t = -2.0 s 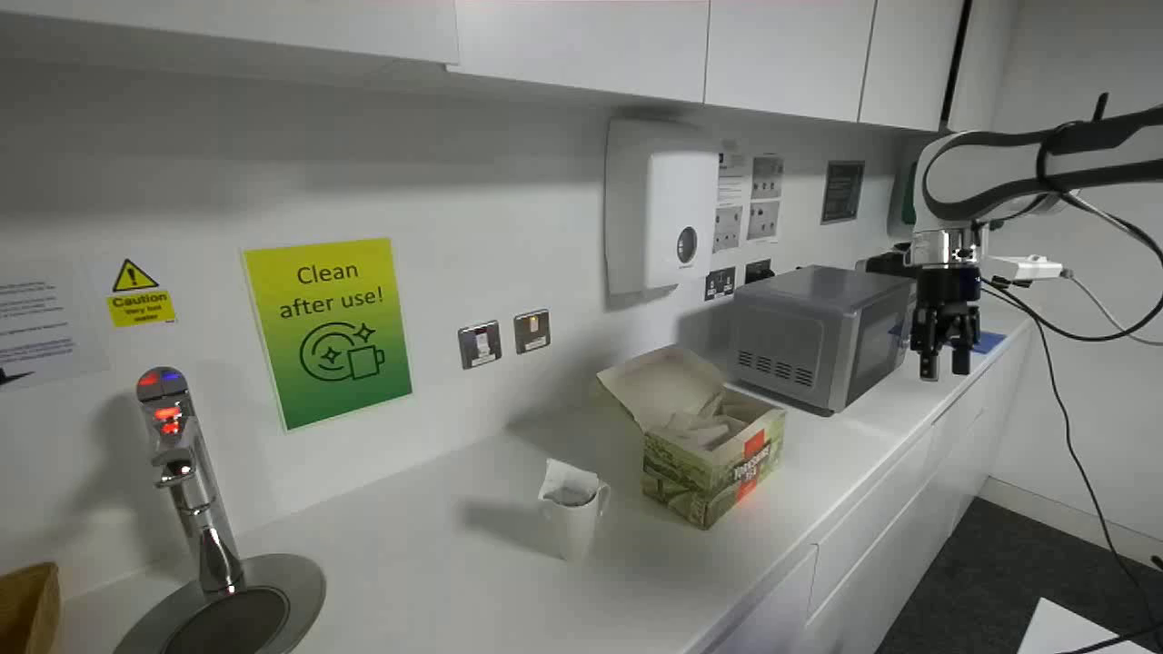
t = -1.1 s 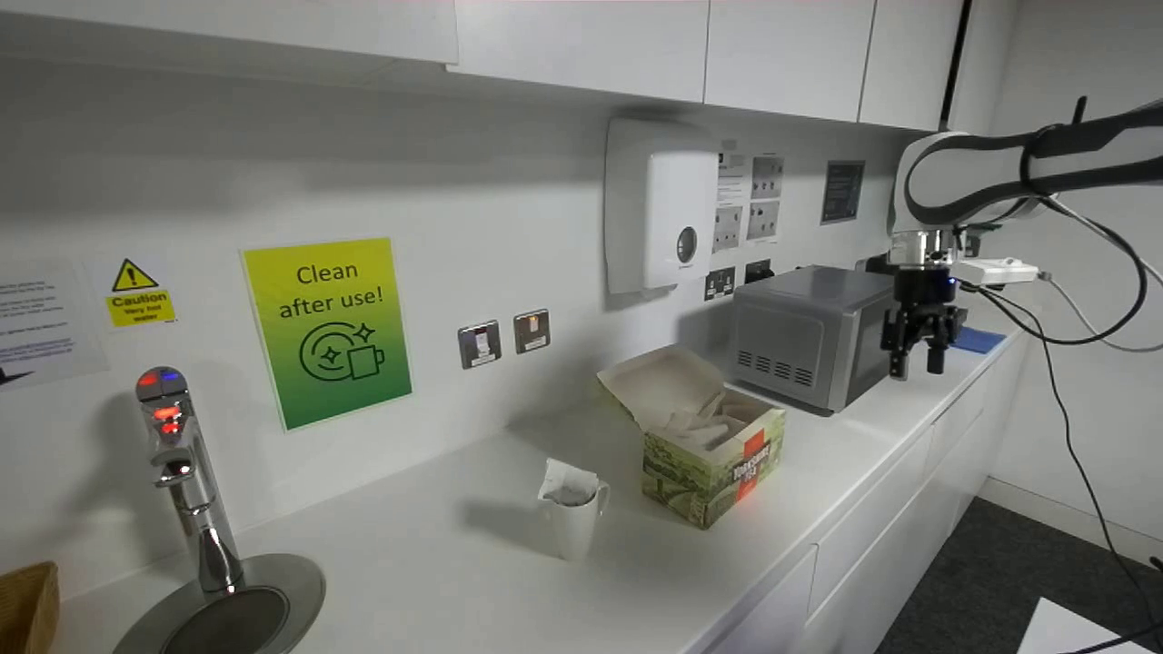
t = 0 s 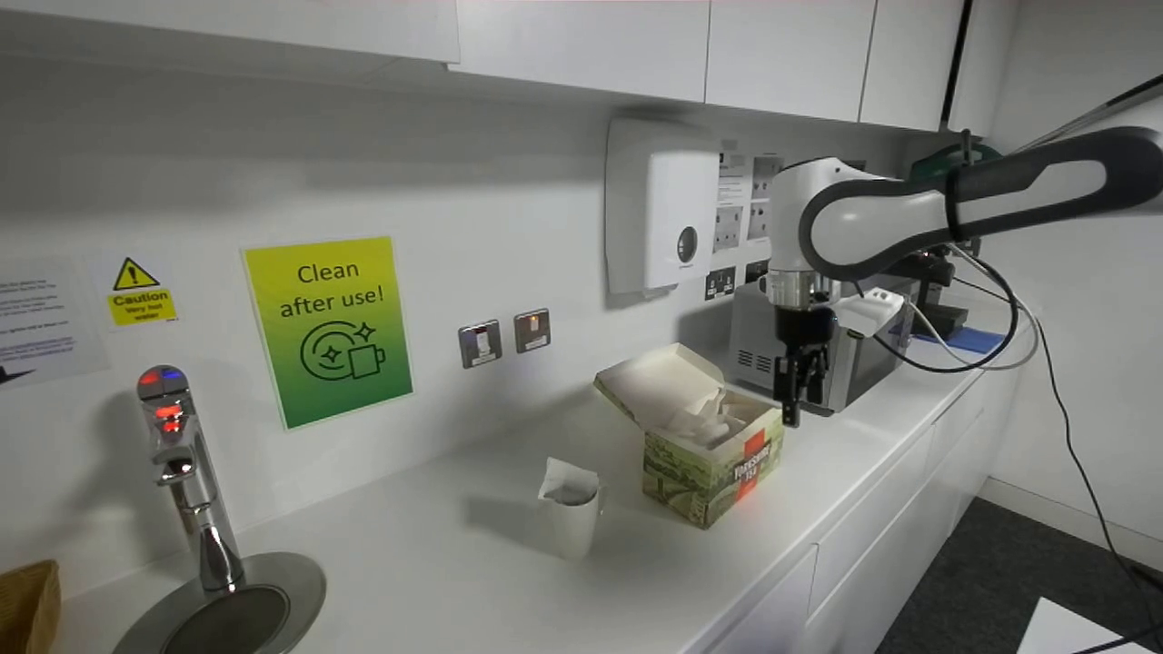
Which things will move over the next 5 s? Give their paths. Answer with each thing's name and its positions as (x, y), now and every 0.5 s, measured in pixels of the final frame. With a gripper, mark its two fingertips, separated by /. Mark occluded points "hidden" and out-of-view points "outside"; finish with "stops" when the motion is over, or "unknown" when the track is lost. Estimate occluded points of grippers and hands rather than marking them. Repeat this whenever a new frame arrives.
white tea bag: (567, 483) (567, 483) (567, 483) (567, 483) (567, 483) (567, 483) (567, 483) (563, 484) (543, 485) (545, 482) (565, 456)
gripper: (813, 402)/(791, 425) (797, 410)/(766, 429) (700, 425)/(648, 428) (659, 446)/(602, 443) (658, 450)/(601, 442) (620, 448)/(564, 428) (606, 459)/(552, 438) (589, 484)/(536, 465) (560, 491)/(530, 480) (544, 483)/(540, 481) (550, 448)/(546, 447)

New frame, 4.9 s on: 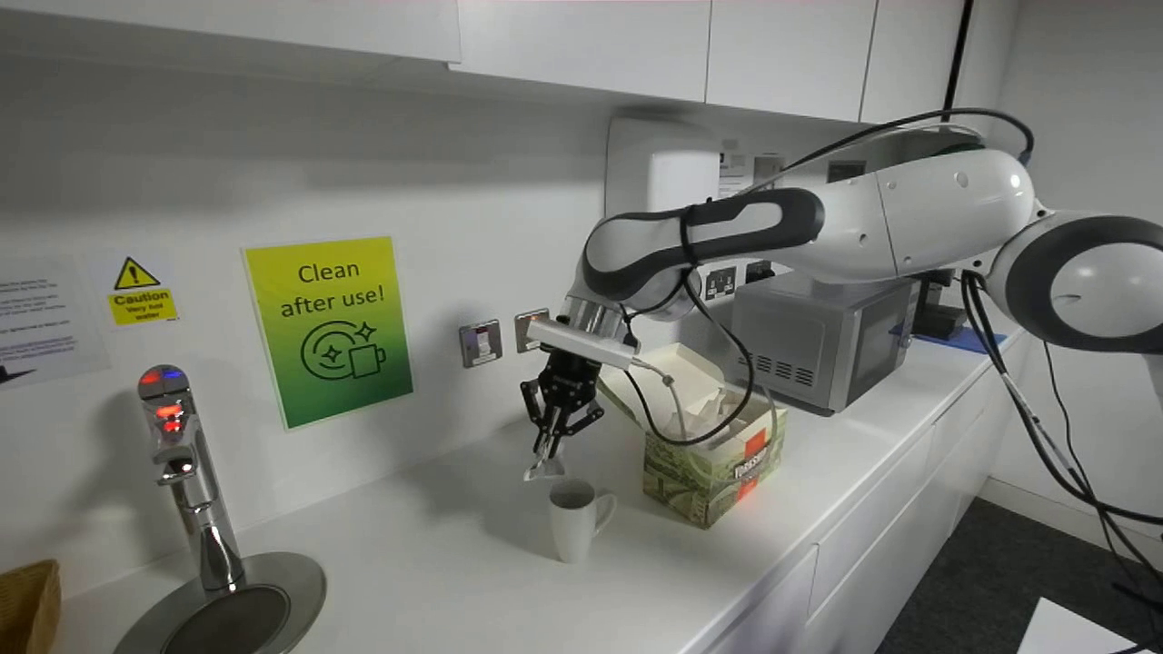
white tea bag: (543, 465) (625, 431) (698, 403) (771, 376) (752, 383) (711, 399) (712, 389) (723, 409) (724, 417) stops
gripper: (544, 460)/(541, 459) (619, 430)/(615, 429) (734, 386)/(730, 385) (785, 371)/(782, 371) (732, 376)/(729, 376) (706, 396)/(703, 396) (709, 383)/(706, 383) (720, 406)/(717, 406) (736, 422)/(712, 422) (746, 416)/(697, 417) (740, 378)/(688, 390)

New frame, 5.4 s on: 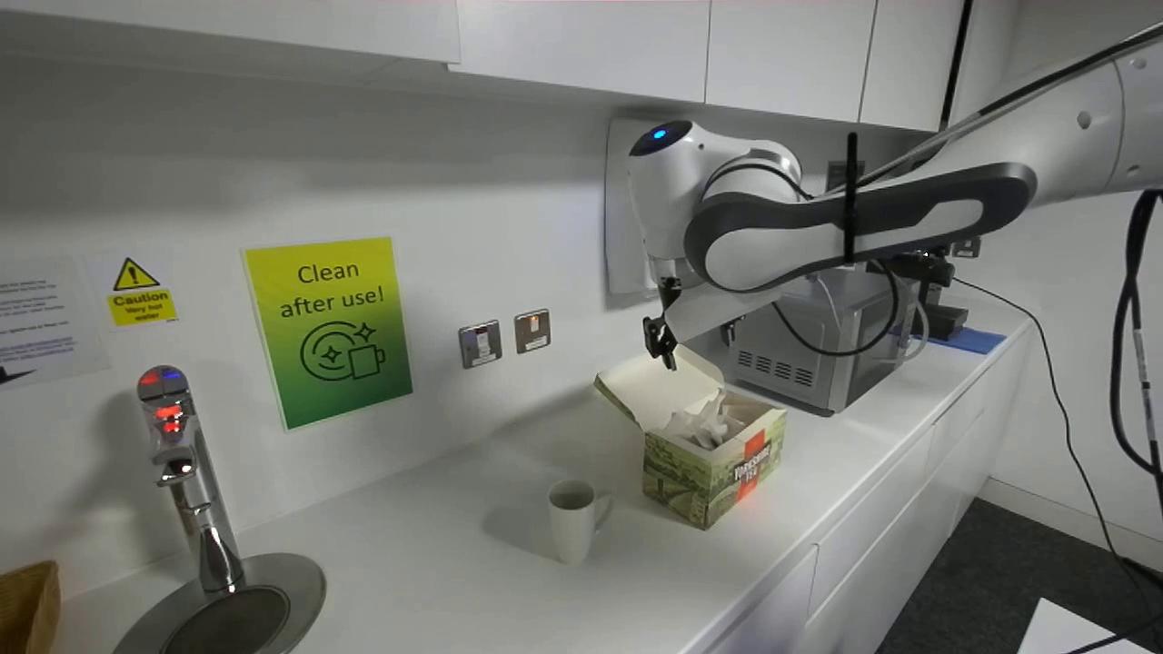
gripper: (723, 342)/(673, 365) (711, 344)/(661, 369) (701, 335)/(656, 363) (658, 339)/(616, 365) (647, 349)/(605, 373) (637, 355)/(596, 379) (625, 365)/(584, 389) (624, 368)/(584, 393) (626, 371)/(586, 395) (647, 356)/(610, 384) (665, 341)/(629, 372)

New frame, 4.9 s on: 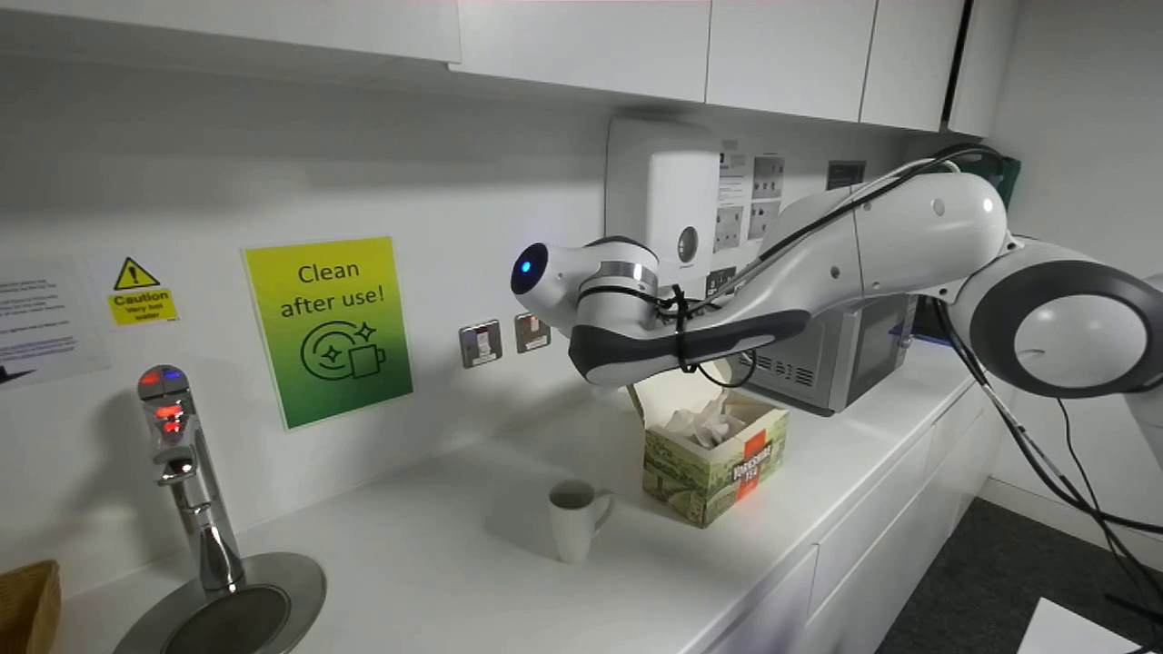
gripper: (662, 343)/(626, 373) (675, 337)/(640, 370) (689, 332)/(653, 366) (709, 344)/(673, 381) (732, 354)/(694, 391) (758, 373)/(716, 405) (735, 368)/(696, 395) (713, 377)/(673, 399) (726, 393)/(685, 409) (747, 396)/(706, 412) (752, 392)/(710, 405)

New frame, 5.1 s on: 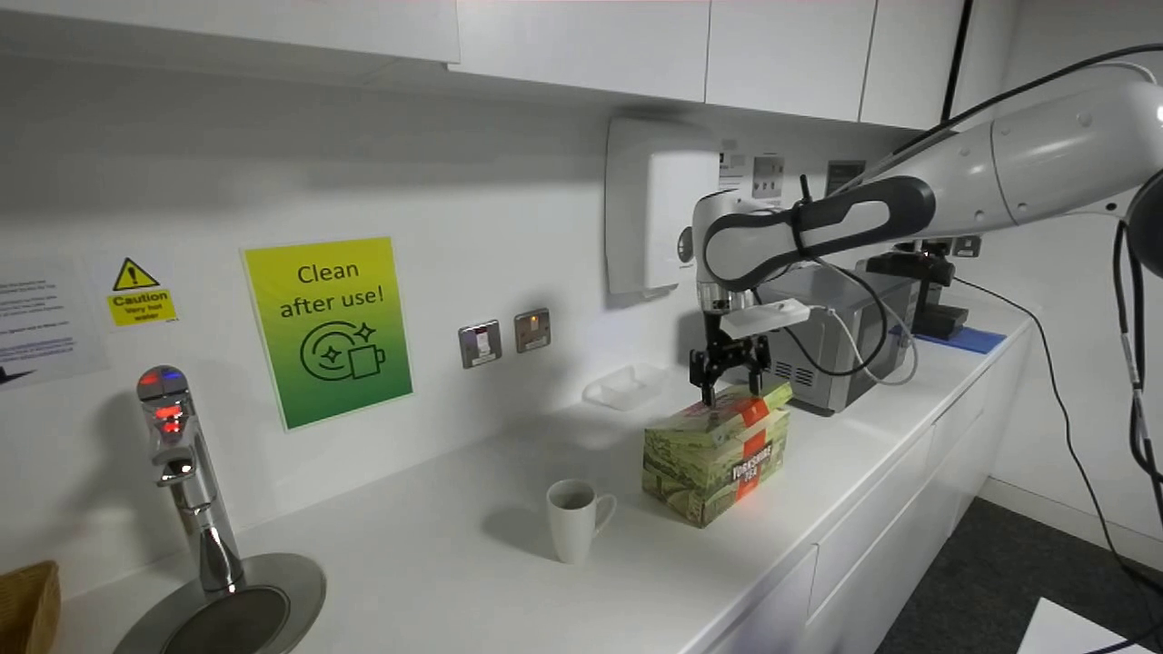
gripper: (754, 393)/(712, 407) (765, 408)/(724, 422) (776, 415)/(732, 428) (777, 419)/(733, 431) (764, 407)/(719, 419) (740, 382)/(694, 393) (737, 386)/(690, 396) (684, 404)/(631, 406) (654, 423)/(604, 413) (654, 428)/(607, 413) (656, 438)/(610, 424)

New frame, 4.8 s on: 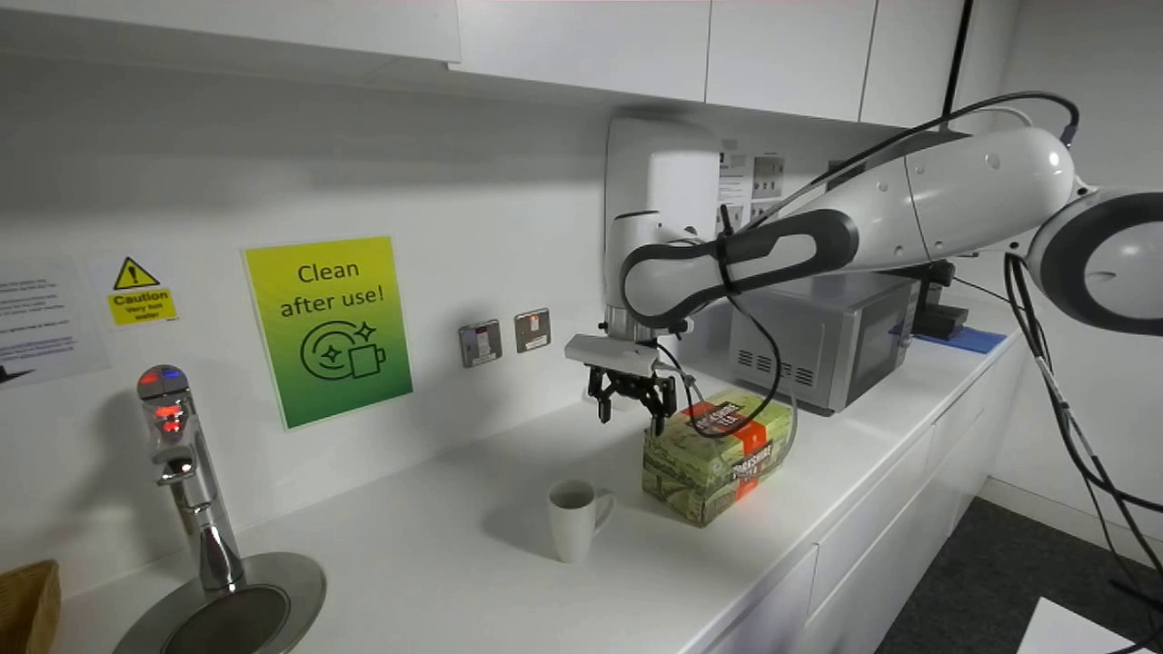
green Yorkshire Tea box: (716, 458) (716, 458) (719, 455) (732, 446) (744, 441) (749, 439) (763, 432) (780, 423) (795, 419) stops
gripper: (654, 436)/(608, 422) (661, 447)/(615, 434) (665, 461)/(619, 450) (678, 443)/(635, 430) (699, 432)/(658, 418) (717, 452)/(671, 444) (751, 439)/(706, 430) (768, 426)/(726, 414) (787, 423)/(746, 410) stops

